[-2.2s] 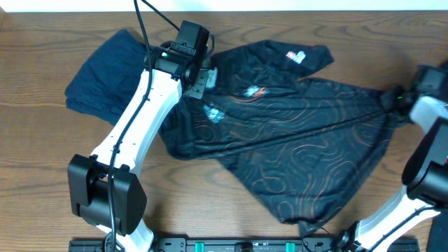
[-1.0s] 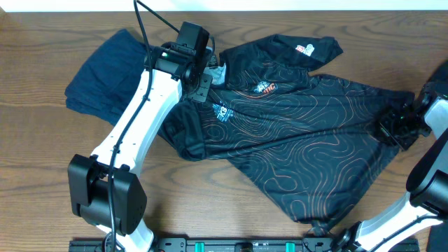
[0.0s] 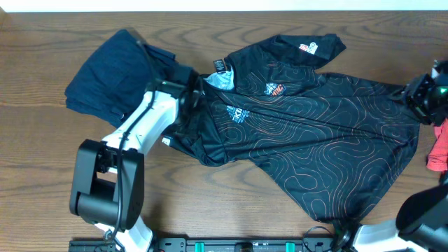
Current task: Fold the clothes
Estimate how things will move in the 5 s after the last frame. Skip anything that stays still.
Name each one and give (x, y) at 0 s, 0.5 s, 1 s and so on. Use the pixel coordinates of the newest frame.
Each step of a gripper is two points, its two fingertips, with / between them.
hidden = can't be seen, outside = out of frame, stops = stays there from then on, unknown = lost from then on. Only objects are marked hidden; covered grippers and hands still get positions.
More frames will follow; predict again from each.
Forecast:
black patterned jersey: (302, 125) (302, 125) (267, 134) (267, 134) (286, 132) (286, 132) (281, 135) (273, 138) (276, 135) (285, 128) (290, 126)
robot's left gripper: (174, 130)/(191, 133) (171, 141)/(172, 141) (131, 172)/(132, 172) (125, 171)/(142, 165) (126, 151)/(149, 141) (150, 148)/(172, 142) (164, 167)/(165, 167) (146, 186)/(149, 186) (155, 165)/(167, 159) (145, 129)/(167, 120) (155, 127)/(179, 124)
robot's right gripper: (388, 96)/(398, 107) (357, 105)/(371, 114) (341, 128)/(355, 136) (356, 147)/(358, 148) (404, 135)/(409, 140) (376, 112)/(384, 121) (365, 109)/(373, 117) (350, 99)/(358, 104) (362, 105)/(362, 105) (367, 75)/(367, 75) (392, 60)/(402, 70)

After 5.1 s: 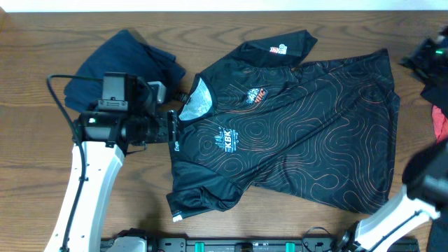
black patterned jersey: (290, 126) (290, 126) (290, 126) (296, 129) (305, 135) stops
robot's left gripper: (159, 128)/(183, 127) (158, 135)/(186, 137) (157, 137)/(186, 140) (157, 137)/(186, 139) (157, 142)/(185, 144) (158, 172)/(186, 167) (173, 210)/(192, 201) (184, 217)/(202, 211) (191, 219)/(195, 217) (194, 202)/(195, 202) (193, 197)/(194, 197)
robot's right gripper: (406, 63)/(417, 74) (391, 126)/(408, 140) (375, 186)/(389, 202) (390, 205)/(390, 205) (409, 181)/(413, 191) (401, 148)/(407, 161) (389, 141)/(396, 153) (389, 141)/(396, 153) (389, 142)/(396, 153) (403, 165)/(410, 180) (406, 206)/(413, 226)

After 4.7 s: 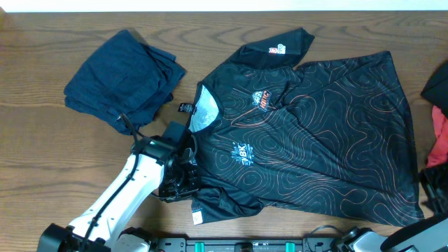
black patterned jersey: (307, 135) (307, 135) (307, 135) (307, 135) (306, 133) (305, 124) (304, 111) (303, 107) stops
robot's left gripper: (194, 197)/(195, 197) (193, 197)/(194, 197) (193, 197)/(194, 197) (193, 197)/(194, 197) (193, 198)/(193, 197) (198, 177)/(198, 177) (208, 128)/(209, 129) (202, 100)/(202, 100) (201, 83)/(202, 83) (200, 76)/(211, 77) (184, 115)/(206, 112)
robot's right gripper: (415, 185)/(423, 201) (409, 212)/(413, 232) (419, 216)/(421, 233) (418, 218)/(420, 228) (428, 209)/(428, 209) (435, 167)/(435, 167) (437, 134)/(437, 134) outside (442, 118)/(442, 118) (442, 94)/(444, 112) (414, 103)/(419, 125)

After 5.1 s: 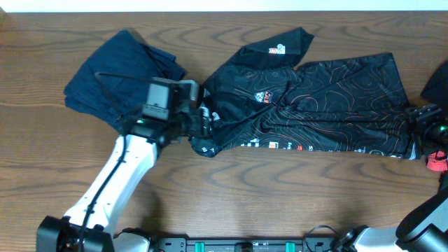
robot's left gripper: (192, 120)/(214, 120) (209, 127)/(224, 131) (214, 123)/(224, 126) (216, 115)/(217, 115) (218, 87)/(219, 87) (220, 80)/(221, 81) (221, 69)/(222, 70) (211, 90)/(218, 92) (210, 118)/(217, 120) (214, 121)/(215, 121) (205, 114)/(211, 116)
robot's right gripper: (407, 110)/(412, 131) (389, 126)/(397, 146) (389, 127)/(396, 146) (389, 128)/(396, 146) (389, 126)/(397, 145) (390, 126)/(397, 145) (390, 126)/(397, 145) (389, 126)/(397, 146) (387, 129)/(395, 148) (386, 130)/(394, 149) (399, 136)/(412, 156)

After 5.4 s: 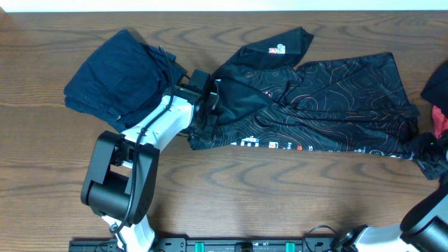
robot's left gripper: (194, 129)/(210, 134) (202, 131)/(203, 131) (196, 130)/(208, 133) (195, 132)/(209, 136) (197, 133)/(206, 135) (197, 132)/(206, 135) (197, 132)/(206, 135) (202, 133)/(202, 133) (200, 133)/(201, 133) (189, 131)/(190, 131) (190, 131)/(190, 131)
robot's right gripper: (408, 149)/(422, 166) (405, 166)/(405, 166) (413, 149)/(423, 161) (405, 151)/(414, 162) (409, 154)/(415, 162) (408, 152)/(416, 162) (406, 152)/(411, 159) (409, 163)/(409, 163) (430, 155)/(430, 155) (434, 159)/(435, 160) (410, 163)/(419, 173)

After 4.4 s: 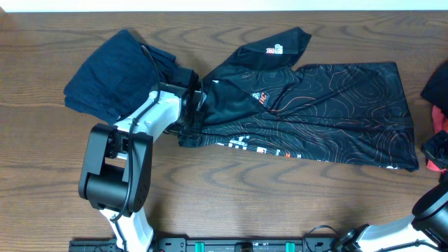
robot's right gripper: (435, 159)/(436, 159) (411, 158)/(421, 169) (413, 169)/(418, 174) (418, 169)/(418, 169) outside (416, 169)/(424, 178) (406, 166)/(411, 174) (408, 159)/(410, 162) (425, 154)/(425, 154) (419, 158)/(427, 168) (414, 171)/(414, 171)

